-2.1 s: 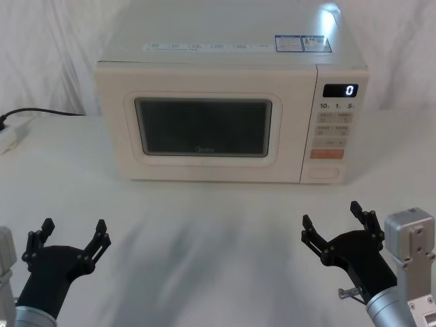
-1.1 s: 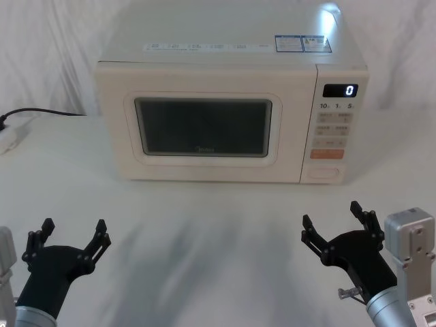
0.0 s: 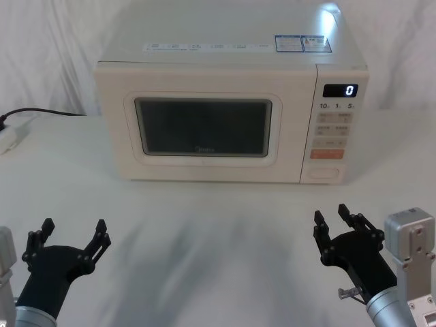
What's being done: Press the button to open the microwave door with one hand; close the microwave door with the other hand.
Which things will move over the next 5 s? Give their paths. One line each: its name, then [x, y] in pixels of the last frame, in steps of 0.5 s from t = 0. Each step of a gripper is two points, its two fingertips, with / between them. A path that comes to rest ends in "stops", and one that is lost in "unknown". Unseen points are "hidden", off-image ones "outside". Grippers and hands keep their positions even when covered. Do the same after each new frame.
right black gripper: [317, 213]/[341, 206] [327, 212]/[336, 210] [330, 212]/[336, 211] [330, 203]/[336, 202] [330, 193]/[335, 192] [326, 189]/[331, 188] [321, 185]/[326, 184] [318, 181]/[323, 180] [320, 178]/[325, 177] [319, 173]/[324, 172] [319, 172]/[324, 171]

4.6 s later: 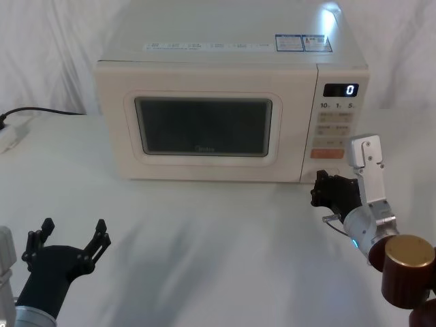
cream microwave door with window: [207, 123] [207, 123] [207, 123] [207, 123] [207, 123] [207, 123] [199, 143] [173, 180] [146, 194] [140, 195] [140, 195]
right black gripper: [319, 172]/[324, 171] [320, 172]/[324, 171] [320, 172]/[325, 172] [320, 172]/[325, 171] [320, 170]/[324, 169] [319, 168]/[324, 168] [319, 168]/[324, 167] [320, 168]/[325, 167] [323, 172]/[328, 171] [331, 178]/[337, 176] [350, 179]/[359, 178]

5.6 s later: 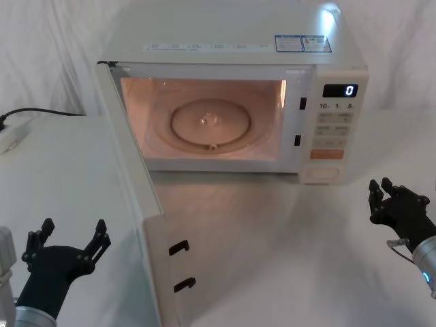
left black gripper: [49, 220]/[102, 221] [49, 220]/[102, 221] [49, 220]/[102, 221] [49, 220]/[102, 221] [49, 220]/[102, 221] [49, 220]/[102, 221] [49, 220]/[102, 221] [49, 220]/[102, 221] [49, 220]/[102, 221] [58, 219]/[93, 220] [58, 215]/[81, 216]
right black gripper: [373, 181]/[385, 179] [362, 182]/[393, 176] [356, 183]/[399, 175] stops

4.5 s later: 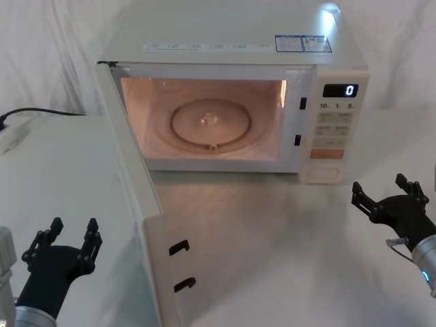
cream microwave door with window: [140, 195] [140, 195] [140, 195] [140, 195] [141, 195] [146, 193] [170, 183] [188, 169] [199, 155] [205, 142] [207, 133]
left black gripper: [58, 219]/[93, 220] [58, 215]/[81, 216] [58, 210]/[70, 211] [63, 199]/[69, 200] [83, 180]/[88, 182] [123, 173]/[129, 175] [152, 154]/[157, 156] [178, 135]/[183, 137] [200, 119]/[205, 120] [211, 106]/[216, 107] [214, 97]/[219, 98]

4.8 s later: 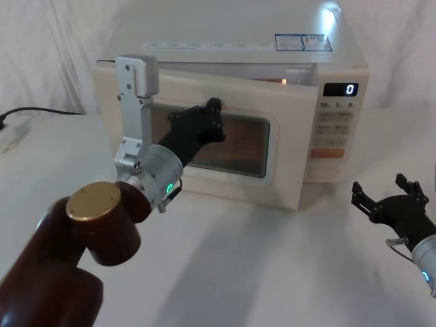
cream microwave door with window: [207, 136] [208, 130] [207, 125] stops
left black gripper: [213, 99]/[218, 100] [215, 94]/[220, 95] [213, 87]/[219, 88] [212, 85]/[218, 86] [211, 86]/[217, 87] [205, 87]/[210, 88] [176, 88]/[190, 90] [133, 106]/[166, 111] [91, 133]/[140, 138] [69, 165]/[118, 168] [63, 179]/[111, 181]

